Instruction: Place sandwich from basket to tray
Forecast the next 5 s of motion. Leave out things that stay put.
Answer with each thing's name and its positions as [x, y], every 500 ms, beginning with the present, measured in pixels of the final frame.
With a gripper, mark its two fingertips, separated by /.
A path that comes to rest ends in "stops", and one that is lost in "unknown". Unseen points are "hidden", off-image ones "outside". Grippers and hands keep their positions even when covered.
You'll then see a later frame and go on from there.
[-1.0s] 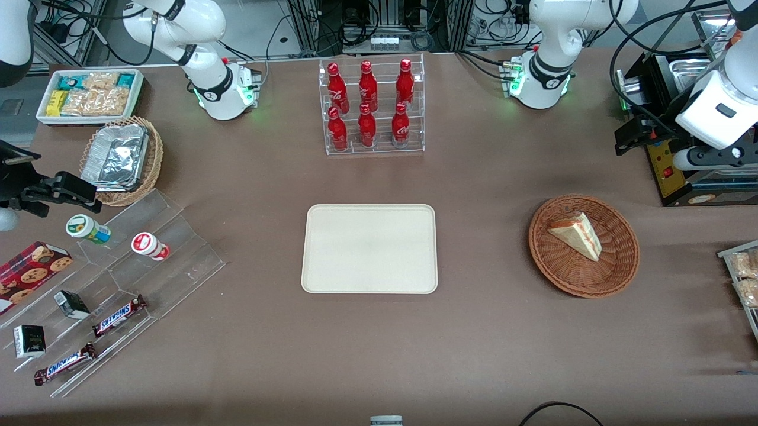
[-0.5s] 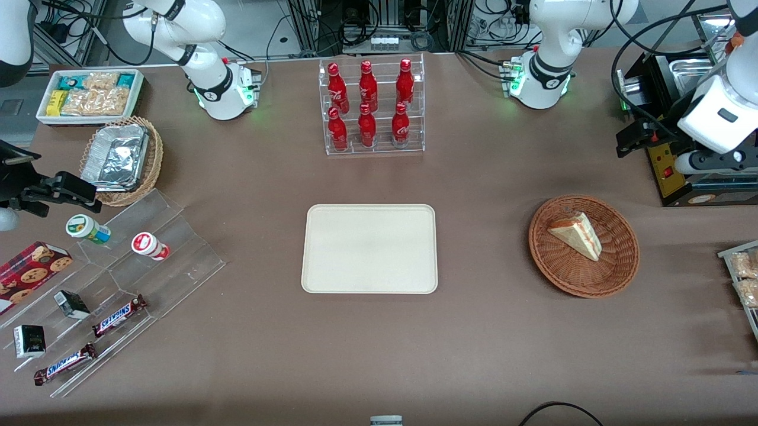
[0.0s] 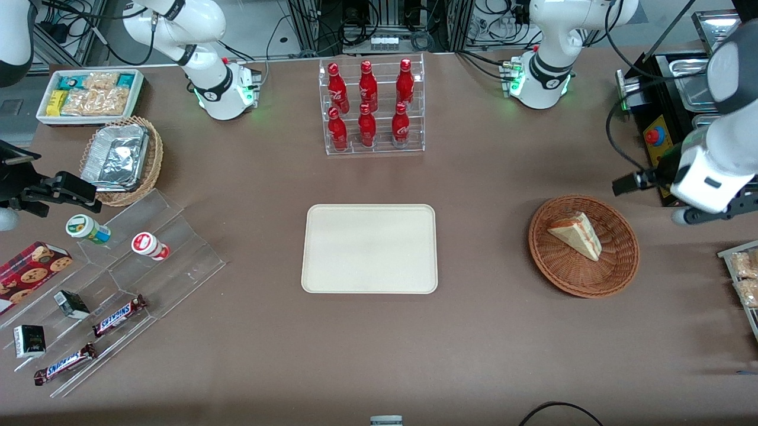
triangular sandwich: [577, 234] [577, 234] [577, 234] [577, 234] [577, 234] [577, 234] [571, 238] [509, 247] [448, 245] [410, 239] [410, 243]
gripper: [617, 190]/[659, 180] [602, 218]/[633, 196] [593, 232]/[613, 207] [582, 239]/[598, 214] [576, 243]/[590, 218] [572, 239]/[580, 226] [568, 237]/[572, 232] [501, 241]/[506, 238] [439, 235]/[445, 234] [410, 229]/[416, 229] [411, 237]/[418, 237]

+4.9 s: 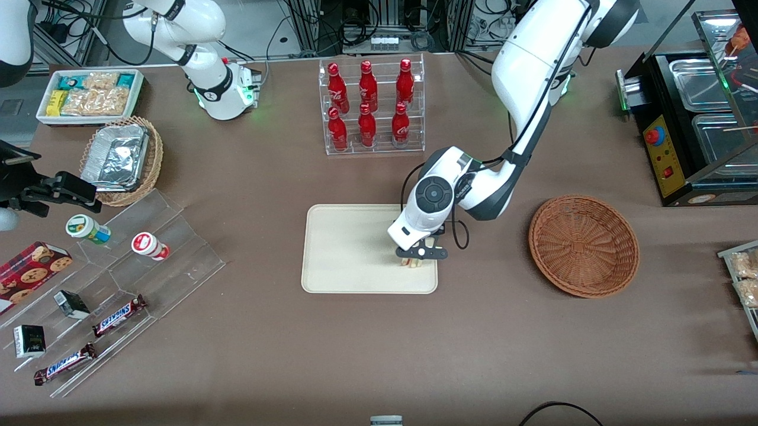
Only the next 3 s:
gripper: [412, 235]/[419, 235] [406, 243]/[413, 243] [397, 242]/[418, 242] [420, 253]/[454, 249] [508, 257]/[545, 247] [563, 218]/[606, 209] [603, 173]/[650, 170]

